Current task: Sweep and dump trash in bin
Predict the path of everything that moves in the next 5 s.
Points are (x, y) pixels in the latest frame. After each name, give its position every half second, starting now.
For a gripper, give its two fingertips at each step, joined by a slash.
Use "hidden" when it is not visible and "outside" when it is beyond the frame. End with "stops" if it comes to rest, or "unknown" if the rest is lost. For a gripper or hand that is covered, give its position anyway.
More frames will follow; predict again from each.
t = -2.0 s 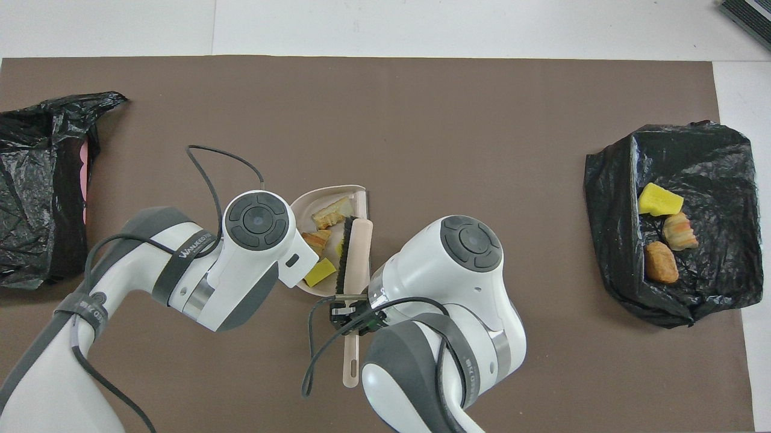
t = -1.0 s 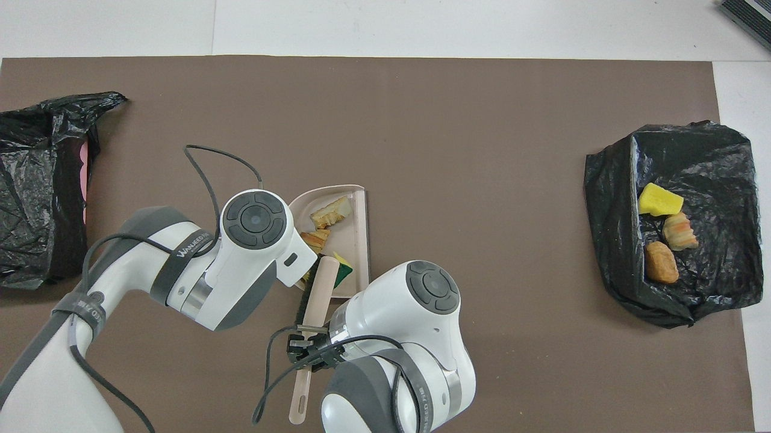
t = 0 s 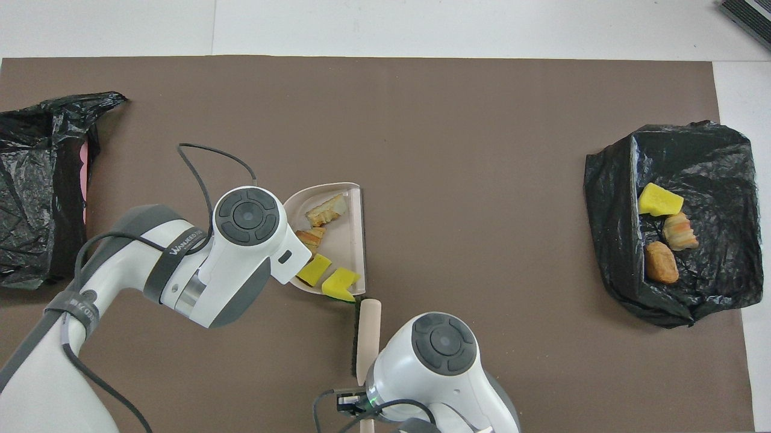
beige dustpan: (318, 238) (295, 231) (235, 211) (110, 200) (22, 197) hidden hidden hidden hidden hidden (35, 176)
beige hand brush: (366, 382) (406, 400) (400, 397) (402, 392) (406, 383) (405, 378) hidden (405, 376) stops
pale bread piece: (326, 210) (304, 203) (249, 182) (123, 169) (28, 166) hidden hidden hidden (2, 179) (11, 202) (11, 202)
striped croissant: (308, 241) (285, 234) (226, 216) (103, 209) (13, 209) hidden hidden hidden hidden (0, 223) hidden
yellow sponge piece: (313, 269) (288, 262) (228, 242) (109, 238) (25, 239) hidden hidden hidden hidden (8, 235) (8, 235)
yellow and green sponge piece: (341, 284) (322, 274) (268, 254) (149, 246) (65, 241) hidden hidden hidden (1, 254) stops
robot's left gripper: (261, 248)/(260, 234) (239, 241)/(238, 226) (175, 217)/(176, 201) (30, 214)/(28, 196) outside outside outside outside outside outside outside
robot's right gripper: (374, 413)/(360, 413) (414, 429)/(401, 429) (411, 418)/(398, 420) (408, 412)/(395, 412) (413, 409)/(401, 410) (411, 402)/(390, 403) (417, 381)/(371, 383) (457, 288)/(409, 286) (562, 217)/(510, 213) (696, 224)/(633, 221) (693, 206)/(631, 203)

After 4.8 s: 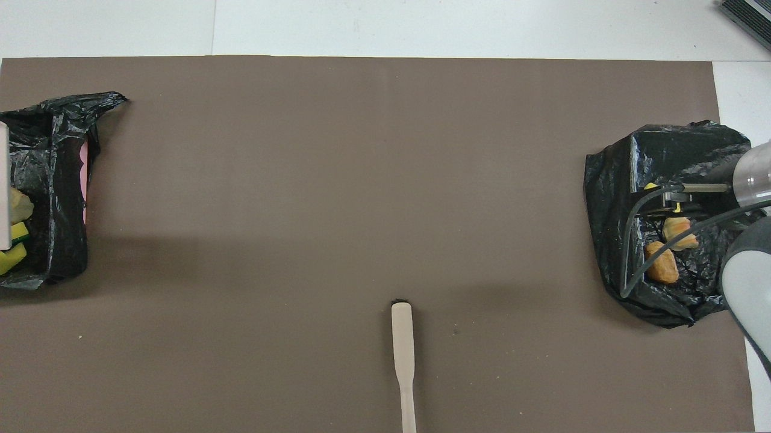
beige dustpan: (0, 185) (102, 159) (201, 151) (293, 147) (349, 143) (372, 141) (378, 144) (379, 153) stops
robot's left gripper: outside (22, 182)/(16, 166) (163, 185)/(152, 174) (273, 197)/(259, 189) (348, 183)/(332, 183) (385, 186)/(371, 187) (388, 188)/(373, 189) (392, 188)/(372, 189) (396, 187)/(364, 189) (324, 173)/(272, 175) (199, 185)/(133, 183)

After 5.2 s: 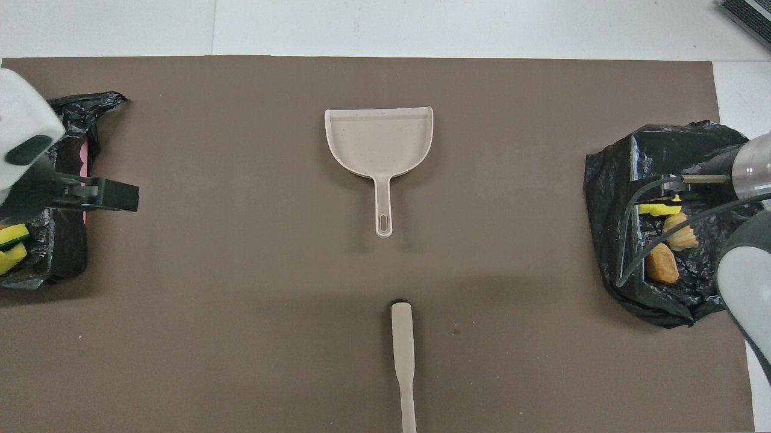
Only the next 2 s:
robot's left gripper: (130, 202)/(56, 199) (75, 194)/outside (69, 199)/outside (66, 204)/outside (65, 211)/outside
robot's right gripper: (695, 201)/(632, 198) (695, 201)/(632, 198) (697, 218)/(634, 214) (724, 216)/(658, 211) (726, 216)/(660, 211)

